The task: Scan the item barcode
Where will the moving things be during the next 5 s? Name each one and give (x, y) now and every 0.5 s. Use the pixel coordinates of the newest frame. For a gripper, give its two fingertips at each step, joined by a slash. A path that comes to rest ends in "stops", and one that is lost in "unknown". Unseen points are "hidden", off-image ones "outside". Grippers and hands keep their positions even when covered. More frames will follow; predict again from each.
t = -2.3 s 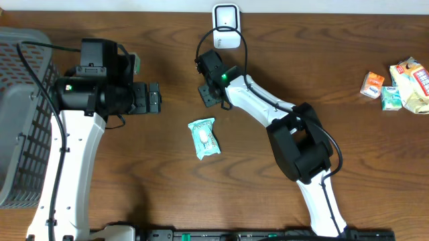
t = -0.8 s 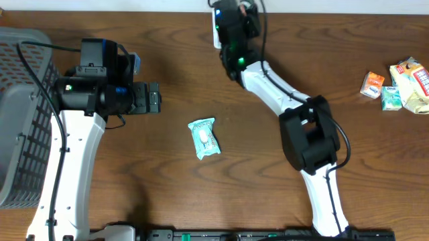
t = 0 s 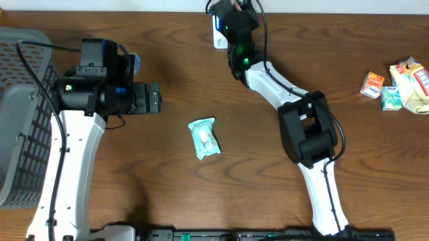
dark green packet with round logo: (237, 5) (241, 5) hidden hidden hidden hidden (399, 93) stops
robot's right gripper: (232, 10)/(246, 1) (237, 12)/(250, 3) (293, 20)/(311, 17) (348, 52)/(366, 57) (396, 74)/(412, 82) (397, 73)/(425, 89) (337, 64)/(359, 78) (251, 95)/(270, 96) (210, 131)/(227, 129) (201, 139)/(215, 141) (208, 145)/(208, 145)

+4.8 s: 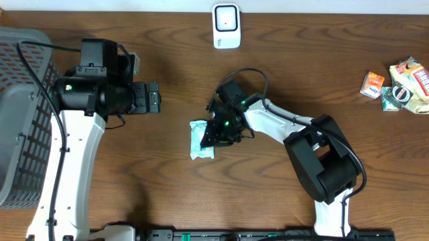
teal wipes packet: (202, 139) (210, 137) hidden (268, 112) (260, 123) (254, 131) (253, 130) (248, 124) (239, 112) stops
robot's right gripper: (203, 146)/(207, 146) (234, 133)/(234, 133) (276, 115)/(276, 115) (273, 124)/(275, 123) (238, 133)/(252, 128) (257, 119)/(278, 113) (255, 129)/(270, 127) (265, 147)/(268, 147) (260, 121)/(264, 120) (239, 100)/(267, 101) (245, 104)/(267, 112)

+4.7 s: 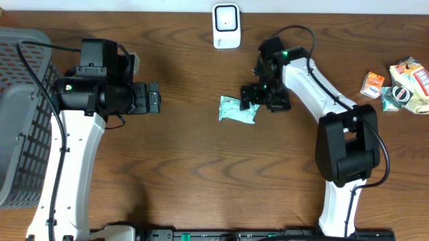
teal wipes packet: (238, 110) (238, 110) (235, 109) (240, 106) (239, 88) (233, 64) (225, 44) (219, 99) (219, 102) stops
robot's right gripper: (243, 109)/(271, 111) (242, 104)/(257, 112) (240, 111)/(249, 117) (248, 114)/(248, 114) (255, 83)/(255, 83) (249, 59)/(249, 59) (244, 45)/(244, 45) (246, 51)/(246, 51) (243, 82)/(259, 84) (221, 98)/(237, 104) (218, 101)/(228, 107)

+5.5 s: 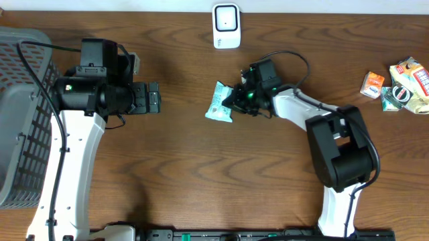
teal wipes packet: (222, 102) (234, 70) (239, 78) hidden hidden hidden (284, 100) (284, 100) (284, 100) (282, 97) hidden
robot's right gripper: (225, 103)/(225, 103) (237, 72)/(237, 72) (242, 81)/(242, 81) (246, 81)/(246, 81) (269, 89)/(269, 89) (271, 99)/(274, 98) (264, 98)/(285, 94) (292, 84)/(310, 89) (281, 97)/(291, 101) (287, 98)/(287, 98) (256, 92)/(257, 92)

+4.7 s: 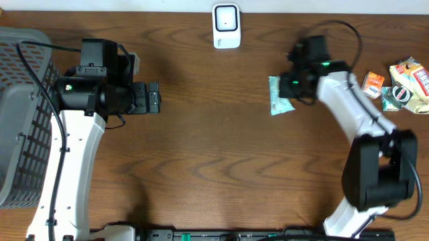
teal wipes packet: (282, 95) hidden (279, 96) (279, 95) (279, 93) (252, 99) (233, 111) (232, 121) (234, 125) (232, 121) (230, 118)
robot's right gripper: (282, 88)/(282, 88) (256, 92)/(266, 89) (283, 84)/(301, 86) (275, 95)/(278, 95) (278, 93)/(278, 93) (255, 99)/(255, 99) (226, 127)/(235, 119) (228, 113)/(241, 107) (229, 124)/(238, 119) (234, 122)/(234, 122) (225, 95)/(230, 92)

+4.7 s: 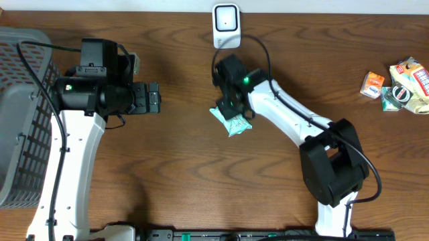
teal wipes packet: (231, 118) (230, 118) (229, 118) (227, 113) (227, 112) (226, 112) (223, 112) (219, 113) (217, 108) (218, 101) (219, 99)
robot's right gripper: (228, 104)/(228, 104) (221, 107)/(238, 98) (229, 122)/(236, 118) (226, 99)/(226, 99) (217, 107)/(229, 100) (220, 120)/(229, 114) (221, 116)/(222, 115) (209, 119)/(218, 114) (211, 115)/(211, 115) (220, 77)/(220, 77) (212, 88)/(224, 84)

